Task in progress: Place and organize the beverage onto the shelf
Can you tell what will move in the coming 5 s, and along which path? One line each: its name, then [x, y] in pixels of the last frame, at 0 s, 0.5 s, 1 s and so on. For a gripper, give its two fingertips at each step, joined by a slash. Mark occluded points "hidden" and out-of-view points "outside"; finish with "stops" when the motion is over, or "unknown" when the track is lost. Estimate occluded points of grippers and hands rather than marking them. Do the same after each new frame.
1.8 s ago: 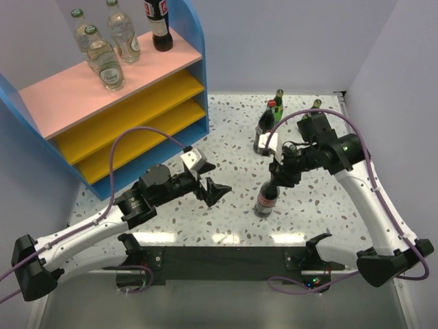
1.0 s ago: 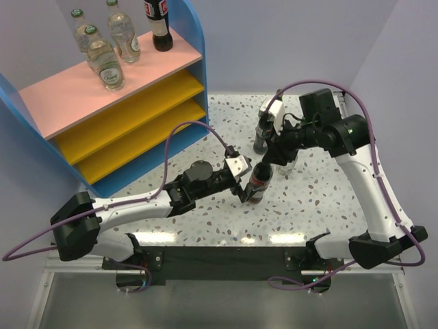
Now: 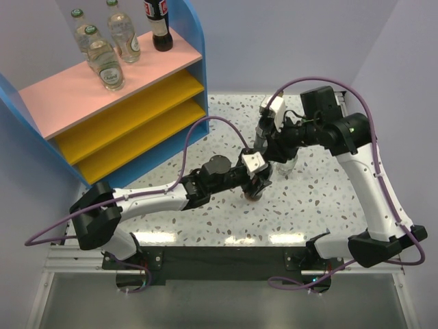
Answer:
cola bottle with red cap: [259, 178] [242, 182] [225, 140] [208, 82] [198, 58] [207, 82] [225, 129] [241, 170] [244, 170] [247, 170] [249, 168]
robot's left gripper: [262, 165]/[271, 182] [246, 172]/[256, 188] [227, 135]/[242, 149] [200, 54]/[225, 63] [184, 44]/[209, 51] [212, 86]/[230, 98] [228, 158]/[237, 173] [244, 158]/[251, 174] [248, 159]/[255, 175] [250, 159]/[257, 175] [252, 158]/[259, 174]
robot's right gripper: [263, 156]/[266, 150] [258, 153]/[269, 129] [280, 128]/[302, 111] [282, 127]/[305, 114] [281, 128]/[304, 115] [270, 142]/[281, 118] [252, 154]/[255, 131] [242, 148]/[244, 129] [235, 148]/[236, 132] [235, 146]/[235, 136] [236, 144]/[236, 136]

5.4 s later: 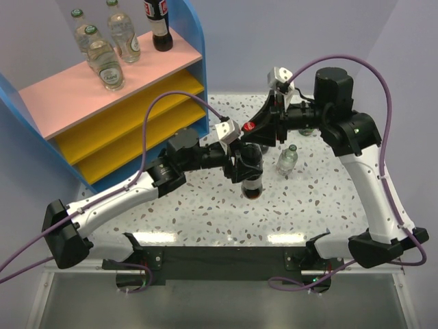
cola bottle with red cap: [251, 166] [250, 163] [250, 161] [252, 158] [253, 154] [255, 151] [254, 155] [251, 156] [242, 153] [227, 126] [211, 74]
robot's left gripper: [256, 152]/[262, 169] [256, 145]/[263, 167] [255, 146]/[262, 170] [254, 152]/[263, 174] [256, 155]/[263, 172] [258, 154]/[265, 171] [257, 155]/[264, 171] [253, 160]/[261, 176] [244, 156]/[253, 173] [223, 134]/[237, 149] [201, 72]/[223, 84]
robot's right gripper: [241, 138]/[241, 130] [245, 130]/[246, 122] [249, 123]/[250, 117] [251, 117]/[253, 110] [252, 115]/[254, 109] [251, 114]/[253, 108] [250, 116]/[252, 108] [251, 123]/[255, 100] [266, 106]/[274, 78] [290, 77]/[313, 58] [287, 94]/[307, 84]

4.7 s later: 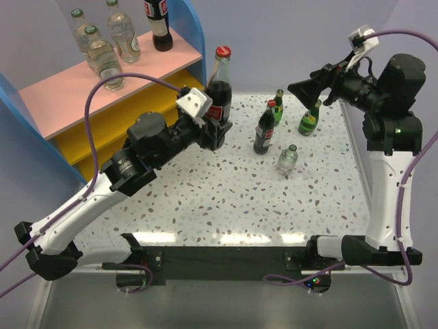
cola bottle with red cap: [218, 104] [205, 47] [185, 32] [173, 24] [175, 24] [175, 23] [175, 24] [175, 23] [173, 25] [172, 26] [170, 28]
robot's left gripper: [213, 107]/[231, 122] [196, 51]/[219, 60] [171, 26]/[196, 31] [159, 21]/[183, 25] [164, 22]/[187, 25] [162, 18]/[185, 21] [164, 22]/[186, 24] [164, 21]/[187, 23] [163, 21]/[185, 23] [161, 22]/[184, 24] [148, 5]/[177, 7]
robot's right gripper: [289, 85]/[310, 73] [286, 99]/[306, 89] [286, 102]/[306, 92] [286, 104]/[306, 95] stops

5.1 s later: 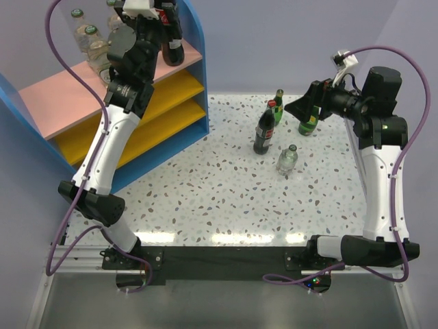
robot's left gripper: [147, 4]/[176, 5] [147, 6]/[178, 8] [150, 16]/[182, 19] [152, 22]/[178, 24] [157, 18]/[180, 19] [154, 17]/[183, 19] [148, 14]/[180, 17] [140, 13]/[174, 18] [140, 49]/[172, 64] [162, 126]/[184, 142] [169, 164]/[187, 177]
robot's right gripper: [286, 106]/[305, 98] [286, 106]/[305, 98] [286, 106]/[305, 98] [286, 107]/[304, 98] [286, 106]/[305, 98] [286, 107]/[304, 98] [285, 109]/[302, 100] [284, 113]/[301, 102] [280, 128]/[296, 115] [273, 140]/[289, 124] [278, 152]/[294, 137]

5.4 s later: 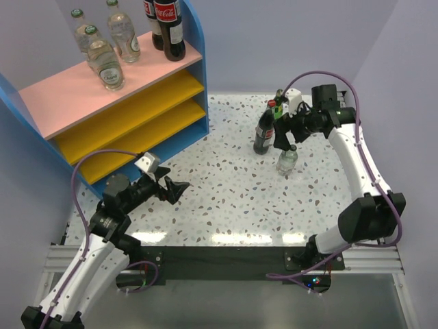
cola bottle with red cap: [264, 130] [264, 130] [264, 130] [264, 130] [264, 130] [264, 130] [264, 130] [265, 130] [261, 137] [255, 145] [252, 150]
robot's left gripper: [170, 170]/[188, 183] [170, 169]/[188, 182] [169, 168]/[187, 181] [167, 169]/[186, 180] [166, 169]/[186, 180] [166, 169]/[186, 180] [166, 169]/[186, 180] [167, 170]/[187, 180] [188, 160]/[205, 174] [238, 143]/[253, 164] [250, 133]/[266, 153]
robot's right gripper: [274, 146]/[291, 132] [269, 131]/[285, 119] [267, 126]/[284, 115] [267, 122]/[284, 110] [265, 115]/[282, 104] [261, 114]/[276, 106] [261, 113]/[271, 107] [264, 110]/[269, 106] [266, 110]/[271, 106] [255, 118]/[260, 114] [255, 121]/[260, 117]

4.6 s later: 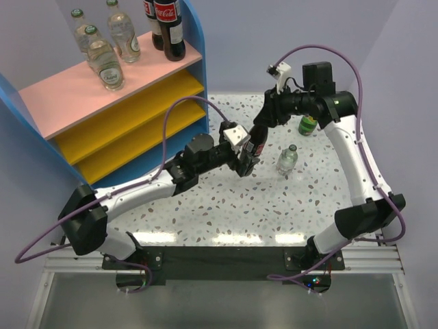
cola bottle with red cap: [254, 147] [251, 151] [245, 158] [234, 151] [213, 115] [192, 80] [180, 55] [179, 54] [202, 94] [226, 143] [240, 157]
robot's left gripper: [244, 139]/[259, 160] [250, 133]/[265, 151] [252, 135]/[264, 150] [234, 158]/[246, 172] [217, 134]/[232, 149] [184, 64]/[208, 75] [170, 44]/[196, 52] [162, 33]/[189, 40] [205, 90]/[222, 103] [231, 143]/[240, 155] [246, 148]/[253, 162]
robot's right gripper: [255, 121]/[260, 116] [255, 121]/[260, 117] [255, 121]/[260, 117] [254, 121]/[264, 107] [272, 115]/[285, 104] [275, 115]/[289, 106] [277, 116]/[291, 108] [276, 120]/[288, 109] [266, 123]/[272, 106] [248, 133]/[250, 117] [233, 131]/[235, 118]

